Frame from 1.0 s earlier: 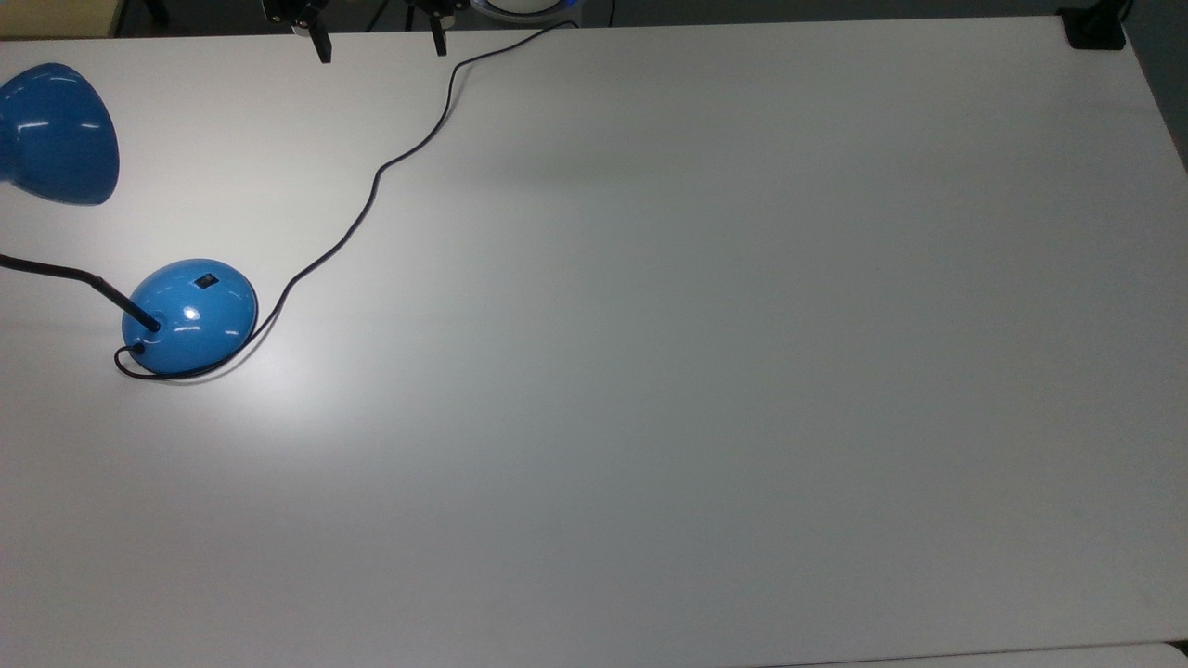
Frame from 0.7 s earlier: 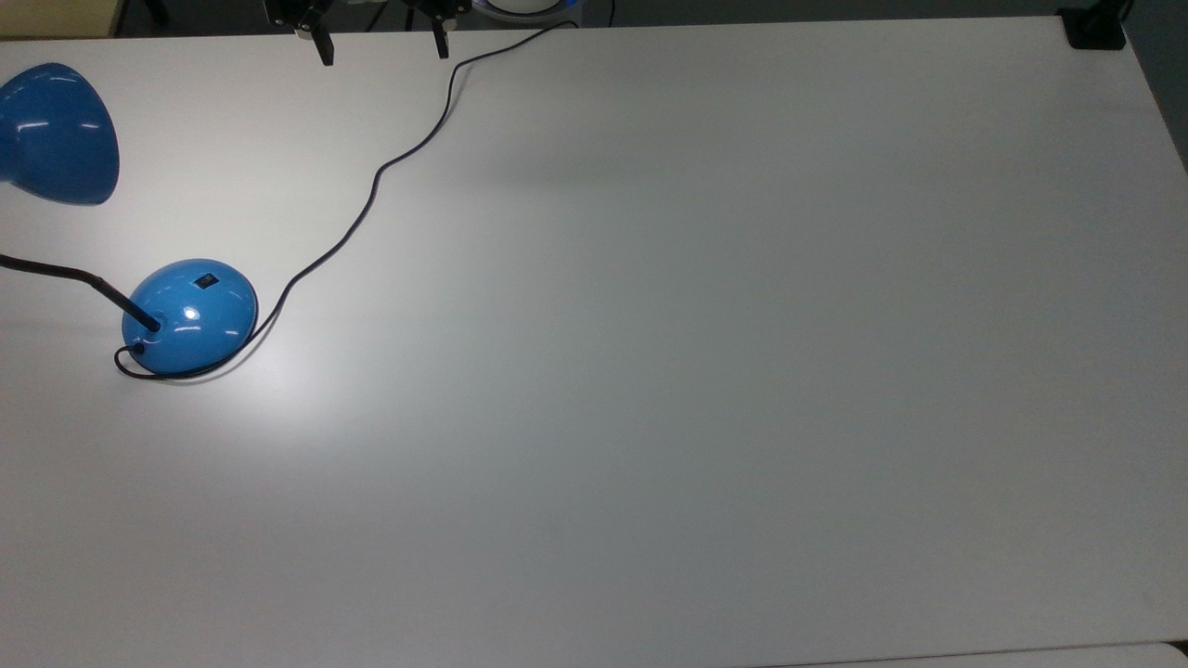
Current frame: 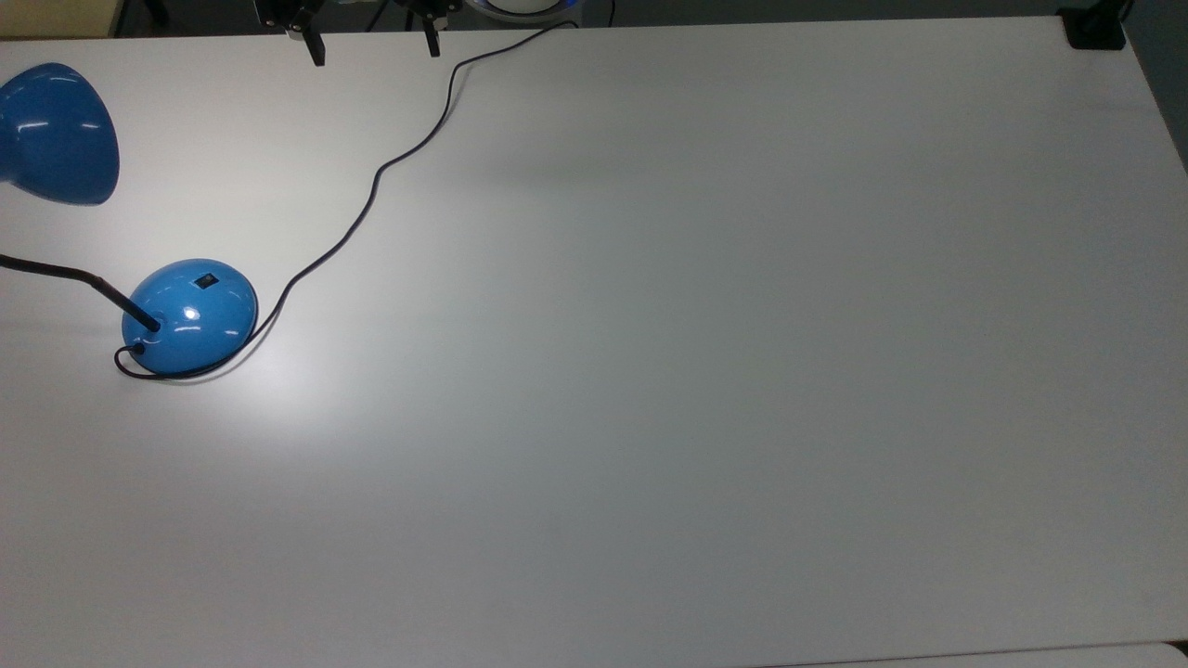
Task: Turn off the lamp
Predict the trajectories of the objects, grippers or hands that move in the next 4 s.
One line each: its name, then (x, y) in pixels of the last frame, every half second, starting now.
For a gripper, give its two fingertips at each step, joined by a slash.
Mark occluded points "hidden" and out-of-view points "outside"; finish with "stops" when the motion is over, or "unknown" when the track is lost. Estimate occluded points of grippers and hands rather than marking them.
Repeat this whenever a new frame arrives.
black robot gripper: (319, 63)/(436, 56) (283, 79)/(389, 57) (255, 172)/(279, 173) (241, 253)/(249, 255) (227, 267)/(234, 269) (206, 281)/(213, 283) (204, 282)/(212, 284) (239, 261)/(246, 263) (303, 221)/(310, 223)

